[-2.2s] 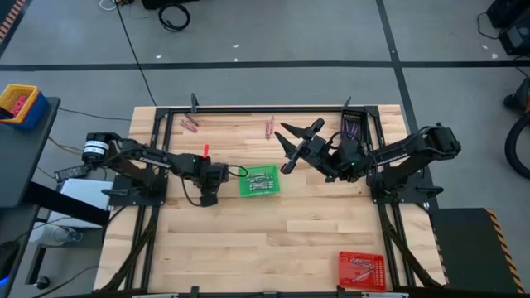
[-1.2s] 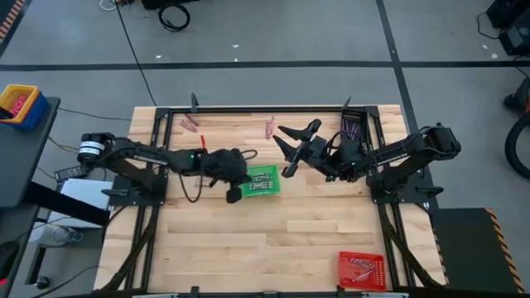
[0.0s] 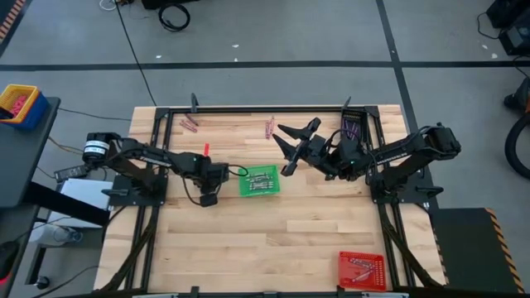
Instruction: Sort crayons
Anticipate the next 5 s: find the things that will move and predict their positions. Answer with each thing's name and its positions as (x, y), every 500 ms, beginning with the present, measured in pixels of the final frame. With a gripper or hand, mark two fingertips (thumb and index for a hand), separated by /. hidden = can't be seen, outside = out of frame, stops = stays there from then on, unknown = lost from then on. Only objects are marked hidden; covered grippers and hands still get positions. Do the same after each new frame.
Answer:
robot's left gripper: (213, 183)/(213, 187) (223, 182)/(223, 184) (267, 172)/(267, 174) (259, 173)/(260, 181) (225, 162)/(225, 172) (217, 159)/(217, 170) (210, 153)/(211, 164) (212, 171)/(211, 182) stops
robot's right gripper: (273, 134)/(278, 126) (273, 134)/(278, 126) (272, 134)/(278, 126) (270, 137)/(275, 128) (270, 137)/(275, 129) (266, 145)/(270, 142) (265, 130)/(270, 129) (270, 127)/(275, 126) (256, 126)/(261, 124) (264, 125)/(264, 124) (266, 132)/(266, 132)

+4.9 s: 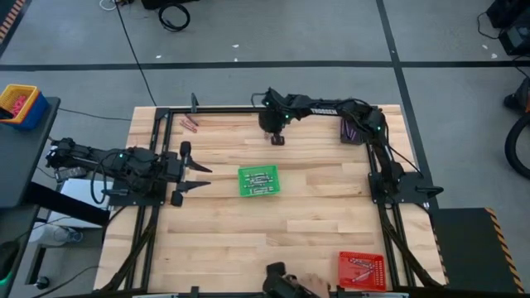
pink crayon: (269, 128) (270, 130) hidden (299, 127) (303, 127) stops
pink crayon: hidden hidden (294, 125) (313, 125) (315, 129) (315, 130) (310, 127) (310, 127) (308, 129) hidden hidden
human hand: (300, 281)/(310, 275) (297, 271)/(310, 264) (300, 273)/(306, 267) outside outside outside outside outside outside outside outside
robot's left gripper: (212, 171)/(211, 182) (217, 174)/(215, 185) (225, 178)/(224, 188) (224, 179)/(223, 189) (224, 184)/(222, 194) (224, 183)/(222, 194) (221, 195)/(218, 205) (221, 195)/(217, 206) (212, 190)/(209, 201) (208, 185)/(204, 197) (205, 181)/(202, 193)
robot's right gripper: (266, 131)/(266, 131) (264, 129)/(264, 129) (272, 123)/(272, 123) (319, 120)/(323, 118) (321, 126)/(328, 124) (315, 124)/(323, 124) (308, 130)/(314, 131) (308, 130)/(310, 130) (306, 132)/(307, 132) (324, 221)/(325, 220) (372, 277)/(373, 275)

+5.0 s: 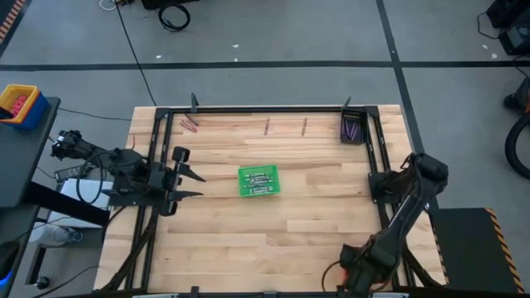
robot's left gripper: (205, 181)/(202, 193) (206, 182)/(202, 194) (204, 191)/(199, 202) stops
robot's right gripper: (372, 277)/(373, 275) (370, 263)/(371, 256) (308, 168)/(313, 165) (301, 138)/(307, 138) (296, 131)/(303, 131) (293, 117)/(300, 119) (293, 117)/(299, 119) (294, 120)/(299, 121) (294, 122)/(295, 122) (291, 162)/(292, 161) (353, 256)/(354, 254)

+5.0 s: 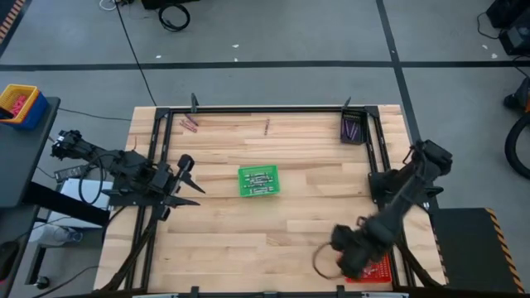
robot's right gripper: (353, 256)/(354, 254) (365, 269)/(365, 267) (369, 266)/(371, 261) (307, 239)/(310, 234) (265, 138)/(269, 135) (252, 135)/(257, 133) (263, 129)/(272, 128) (263, 132)/(272, 129) (266, 137)/(274, 133) (266, 137)/(270, 135) (270, 143)/(272, 142)

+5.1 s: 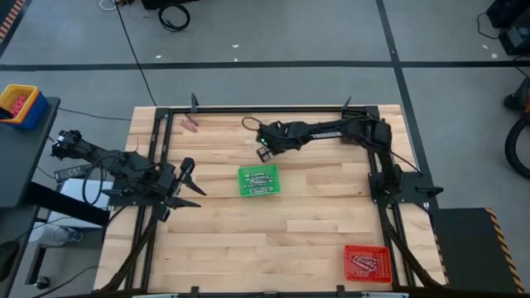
robot's right gripper: (273, 146)/(275, 145) (311, 188)/(313, 187) (318, 217)/(325, 213) (352, 227)/(360, 224) (364, 221)/(373, 220) (360, 222)/(368, 221) (358, 221)/(359, 221) (325, 234)/(326, 234) (279, 268)/(280, 267) (288, 260)/(288, 260) (294, 260)/(300, 254)

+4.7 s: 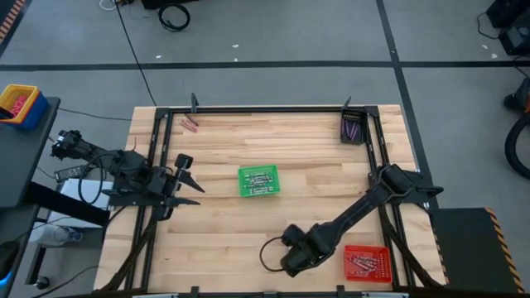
robot's left gripper: (204, 192)/(200, 203) (204, 192)/(200, 204) (204, 192)/(200, 204) (204, 192)/(200, 204) (204, 192)/(200, 204) (205, 192)/(200, 204) (205, 192)/(200, 204) (208, 189)/(204, 201) (213, 152)/(217, 159) (192, 123)/(200, 122) (192, 120)/(197, 118)
robot's right gripper: (297, 254)/(300, 251) (297, 257)/(303, 251) (301, 251)/(306, 247) (307, 245)/(307, 244) (309, 243)/(310, 242) (343, 258)/(344, 257) (368, 272)/(371, 270) (364, 258)/(371, 255) (300, 180)/(307, 176) (275, 140)/(282, 137) (268, 146)/(273, 141)

